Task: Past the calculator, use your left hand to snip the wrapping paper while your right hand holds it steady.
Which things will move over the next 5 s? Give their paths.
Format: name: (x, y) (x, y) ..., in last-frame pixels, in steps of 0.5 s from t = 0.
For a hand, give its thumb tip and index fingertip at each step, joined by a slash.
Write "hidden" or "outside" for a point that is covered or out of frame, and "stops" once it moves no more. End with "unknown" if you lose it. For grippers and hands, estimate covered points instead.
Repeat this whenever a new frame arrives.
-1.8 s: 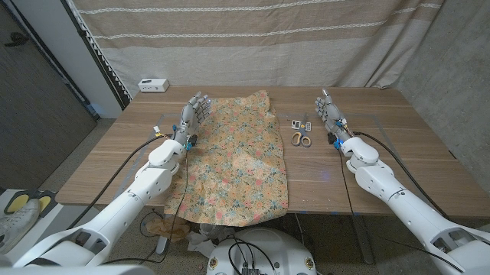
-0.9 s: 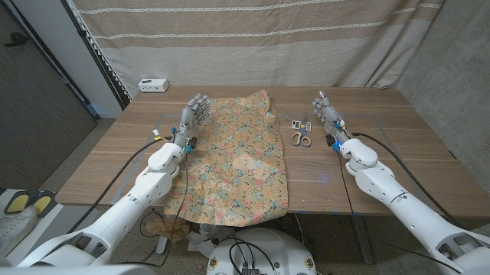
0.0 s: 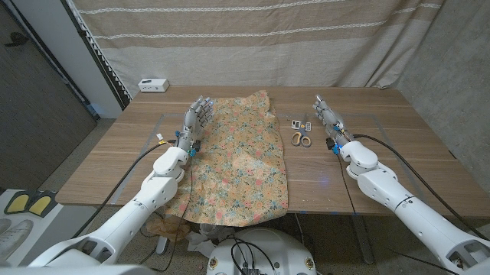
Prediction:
right robot hand: (317, 95)/(316, 102) (312, 97)/(313, 105) (306, 99)/(311, 105) (301, 101)/(311, 105) (298, 104)/(311, 107) (297, 107)/(311, 109) (296, 110)/(310, 111) (295, 113)/(309, 112) (294, 115)/(307, 113) (294, 117)/(306, 114) (292, 118)/(305, 116)

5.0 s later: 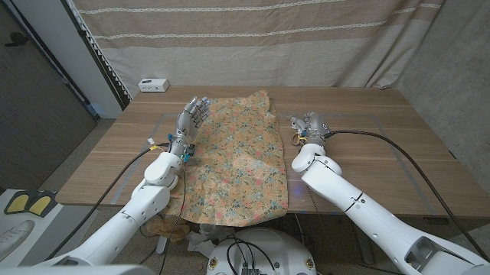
right robot hand: (292, 118)/(305, 116) (291, 118)/(305, 117) (292, 119)/(305, 119) (292, 121)/(305, 120) (293, 124)/(306, 122) (294, 126)/(307, 124) (295, 129)/(308, 126) (295, 131)/(308, 128) (296, 133)/(308, 130) stops

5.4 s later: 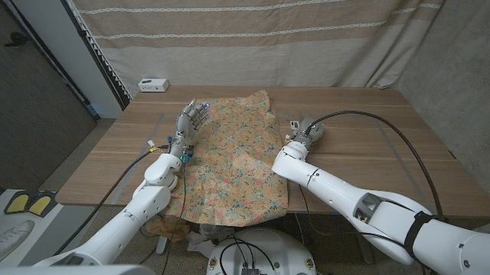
scissors with orange and gray handles: (301, 134) (300, 133) (301, 132) (302, 132) (302, 126) (301, 117) (299, 111) (296, 106) stops
right robot hand: (296, 135)/(307, 133) (296, 134)/(307, 131) (296, 133)/(306, 129) (297, 131)/(305, 127) (298, 127)/(304, 121) (298, 119)/(303, 113) (297, 113)/(300, 107) (296, 108)/(298, 102) (295, 106)/(297, 100) stops

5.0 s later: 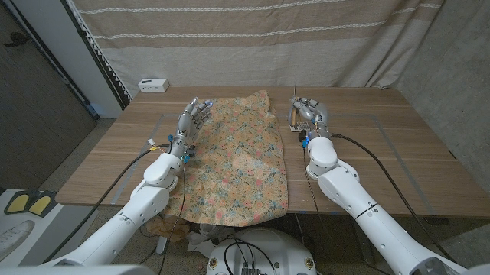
scissors with orange and gray handles: (295, 104) (294, 101) (293, 100) (293, 99) (293, 97) (292, 95) (291, 93) (289, 91) (287, 90) stops
left robot hand: (197, 98)/(210, 101) (196, 97)/(210, 100) (195, 95)/(209, 98) (198, 92)/(210, 95) (204, 91)/(214, 93) (209, 91)/(218, 93) (213, 91)/(220, 92) (216, 93)/(223, 95) (218, 97)/(226, 97) stops
right robot hand: (293, 103)/(294, 99) (292, 101)/(293, 96) (291, 98)/(292, 95) (292, 97)/(293, 93) (292, 94)/(293, 91) (291, 93)/(293, 90) (290, 91)/(292, 88) (288, 89)/(290, 86) (285, 88)/(288, 84) stops

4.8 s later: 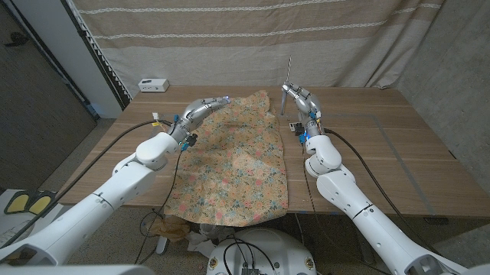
scissors with orange and gray handles: (286, 89) (282, 90) (277, 91) (271, 93) (265, 95) (263, 96) (261, 98) (258, 98) (255, 98) (252, 98) (249, 97)
left robot hand: (218, 99)/(229, 98) (220, 100)/(231, 99) (222, 102)/(234, 100) (223, 102)/(235, 101) (224, 103)/(236, 102) (224, 104)/(237, 102) (226, 105)/(238, 101) (226, 106)/(239, 101) (228, 106)/(240, 102) (230, 106)/(242, 103) (231, 107)/(243, 106)
right robot hand: (283, 87)/(286, 84) (279, 88)/(283, 84) (275, 89)/(277, 86) (269, 92)/(271, 87) (263, 94)/(266, 89) (261, 95)/(264, 90) (259, 95)/(262, 92) (256, 97)/(259, 92) (253, 97)/(255, 93) (250, 97)/(252, 93) (246, 96)/(249, 92)

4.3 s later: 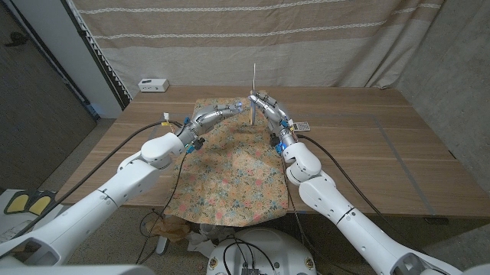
scissors with orange and gray handles: (253, 98) (251, 97) (248, 97) (245, 96) (243, 97) (242, 98) stops
left robot hand: (229, 106)/(241, 102) (230, 107)/(243, 105) (232, 108)/(244, 107) (234, 108)/(246, 109) (235, 107)/(246, 111) (237, 106)/(246, 113) stops
right robot hand: (251, 97)/(253, 93) (248, 96)/(250, 92) (244, 95)/(247, 91) (241, 95)/(244, 90) (240, 96)/(243, 91) (239, 98)/(242, 93) (239, 99)/(241, 93) stops

